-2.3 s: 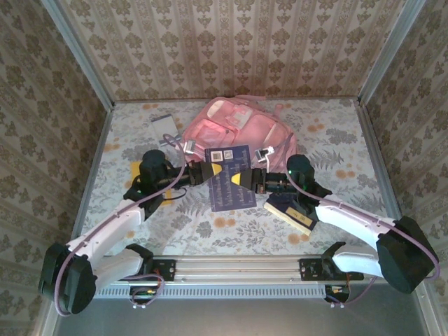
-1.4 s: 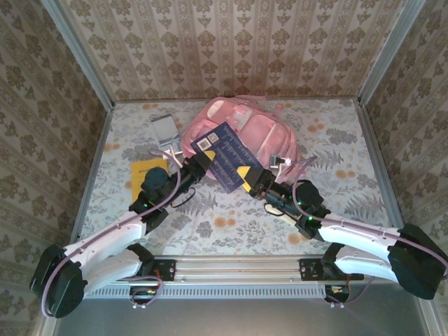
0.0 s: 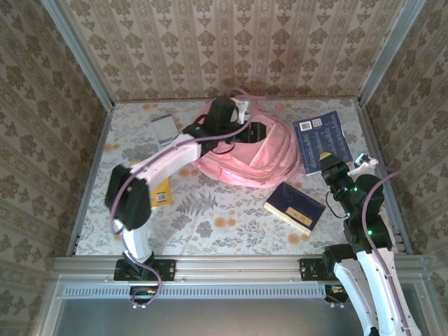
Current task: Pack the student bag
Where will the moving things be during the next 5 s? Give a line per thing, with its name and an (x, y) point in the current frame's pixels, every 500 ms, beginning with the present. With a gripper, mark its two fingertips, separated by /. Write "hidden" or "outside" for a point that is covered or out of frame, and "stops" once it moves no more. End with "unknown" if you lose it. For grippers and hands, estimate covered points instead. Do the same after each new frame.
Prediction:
blue book with barcodes: (323, 143) (322, 150) (318, 155) (325, 154) (298, 156) hidden hidden hidden hidden hidden hidden
pink backpack: (242, 143) (242, 143) (242, 143) (242, 144) (232, 141) (232, 140) (230, 139) (222, 136) (223, 136) (226, 147) (230, 151)
robot's left gripper: (255, 132)/(266, 132) (264, 145)/(273, 146) (270, 149)/(273, 149) (263, 131)/(263, 131) (231, 104)/(231, 104) (233, 102)/(233, 102) (237, 100)/(237, 100) (227, 98)/(227, 98) (224, 97)/(224, 97) (228, 115)/(230, 114) (232, 134)/(241, 134)
robot's right gripper: (323, 154)/(323, 155) (323, 163)/(324, 164) (320, 165)/(320, 167) (326, 165)/(327, 166) (303, 163)/(304, 164) (266, 146)/(267, 148) (222, 138)/(224, 140) (214, 130)/(227, 143) (231, 133)/(246, 144) (273, 152)/(293, 162) (307, 189)/(325, 204)

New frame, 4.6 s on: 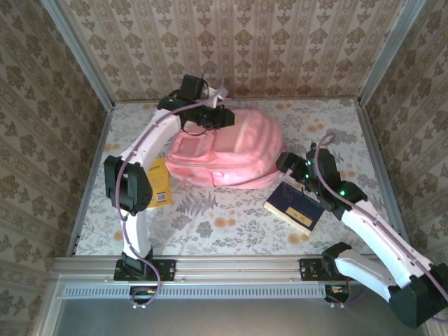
navy book with yellow label: (295, 209) (295, 209) (295, 209) (292, 204) (295, 200) (297, 185) (287, 182) (277, 178) (268, 171) (263, 150) (259, 129)
robot's left gripper: (234, 124)/(237, 123) (235, 138)/(245, 138) (263, 186)/(273, 188) (267, 199)/(275, 201) (260, 180)/(270, 182) (250, 157)/(261, 161) (251, 140)/(257, 157) (258, 153)/(256, 164) (260, 165)/(260, 165) (252, 152)/(252, 152) (239, 129)/(239, 129)
robot's right gripper: (281, 158)/(301, 168) (310, 193)/(327, 210) (304, 211)/(314, 227) (306, 211)/(309, 215) (311, 205)/(311, 206) (309, 178)/(310, 178) (283, 170)/(284, 170) (275, 167)/(275, 167) (273, 166)/(273, 166) (279, 158)/(299, 152) (277, 154)/(292, 165)

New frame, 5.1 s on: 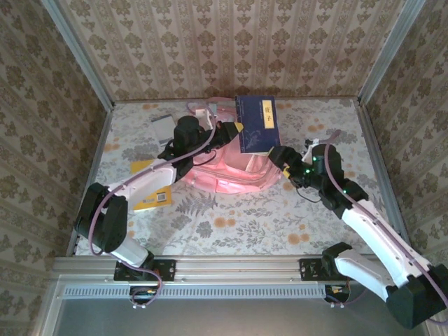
navy book with yellow label: (258, 125) (258, 112) (248, 114) (248, 117) (252, 116) (275, 122) (306, 146) (315, 163) (311, 170) (310, 172) (308, 172)
robot's left gripper: (241, 127)/(241, 127) (242, 119)/(242, 119) (235, 121)/(235, 120) (235, 122)/(237, 120) (242, 122)/(243, 121) (241, 131)/(246, 125) (250, 126)/(261, 126) (253, 150)/(260, 150) (257, 148)/(263, 149) (259, 153)/(267, 155) (259, 152)/(260, 153)
robot's right gripper: (269, 154)/(281, 168) (263, 130)/(263, 148) (262, 125)/(262, 126) (261, 127)/(261, 129) (262, 126)/(262, 132) (273, 133)/(273, 135) (318, 158)/(319, 160) (320, 175)/(322, 176) (316, 179)/(317, 181) stops

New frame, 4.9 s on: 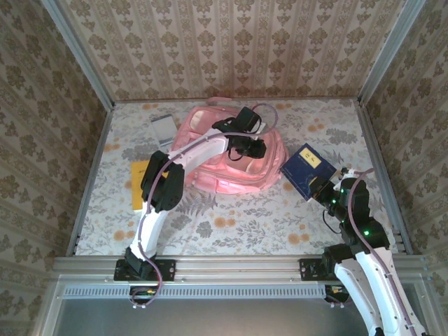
navy book with yellow label: (308, 172) (308, 171) (314, 168) (297, 167) (281, 166) (267, 165) hidden hidden hidden hidden hidden
pink backpack: (230, 150) (230, 150) (231, 151) (231, 151) (231, 151) (230, 151) (228, 151) (226, 151) (225, 150) (273, 168) (264, 166)
robot's left gripper: (259, 153)/(262, 154) (258, 150)/(258, 150) (241, 124)/(241, 124) (236, 123)/(236, 123) (232, 120)/(232, 120) (227, 115)/(228, 115) (225, 114)/(225, 114) (220, 113)/(220, 113) (230, 111)/(230, 111) (272, 126)/(272, 126) (265, 136)/(266, 136)
robot's right gripper: (313, 180)/(314, 182) (314, 180)/(315, 181) (318, 177)/(320, 178) (298, 178)/(300, 179) (286, 178)/(286, 179) (268, 161)/(269, 162) (228, 146)/(229, 147) (214, 137)/(227, 151) (255, 142)/(270, 154) (271, 170)/(288, 181) (311, 176)/(329, 192)

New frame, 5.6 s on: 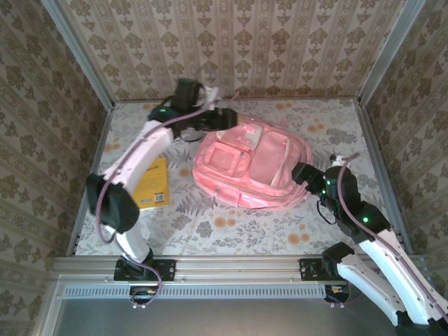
yellow book: (148, 184) (148, 184) (150, 184) (164, 184) (179, 193) (180, 199) (180, 199) (181, 195) (182, 192) (183, 191) (184, 183)
pink backpack: (253, 163) (253, 163) (254, 163) (259, 161) (267, 158) (279, 153) stops
robot's left gripper: (229, 124)/(240, 122) (130, 163)/(146, 151) (132, 179)/(145, 166) (148, 178)/(157, 164) (159, 191)/(167, 177) (158, 205)/(170, 191) (158, 210)/(170, 196) (161, 211)/(171, 199) (164, 198)/(170, 189) (172, 191)/(173, 189) (173, 180)/(174, 178)
robot's right gripper: (298, 166)/(319, 176) (248, 174)/(270, 173) (171, 194)/(194, 186) (168, 186)/(191, 186) (180, 185)/(203, 184) (190, 192)/(212, 189) (188, 193)/(209, 190) (179, 200)/(198, 199) (182, 198)/(200, 198) (183, 197)/(201, 198) (199, 181)/(219, 187)

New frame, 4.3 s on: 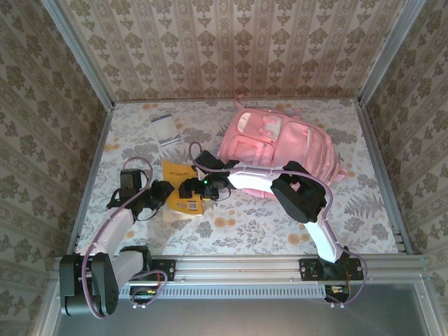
yellow book: (183, 190) (183, 189) (186, 176) (189, 173) (201, 169) (206, 168) (205, 168) (203, 165) (198, 161) (208, 155) (223, 148)
robot's left gripper: (172, 191)/(174, 188) (173, 188)/(174, 186) (175, 177)/(175, 175) (179, 175)/(179, 173) (171, 182)/(179, 169) (184, 174)/(193, 160) (192, 165)/(196, 157) (188, 157)/(188, 155) (178, 155)/(178, 152) (183, 153)/(183, 151) (184, 151)/(183, 149)
robot's right gripper: (182, 197)/(200, 198) (194, 193)/(213, 195) (200, 165)/(214, 177) (197, 170)/(201, 175) (213, 166)/(215, 168) (215, 163)/(216, 165) (212, 162)/(213, 164) (222, 156)/(231, 165) (226, 159)/(234, 173) (211, 160)/(218, 174) (211, 163)/(212, 165)

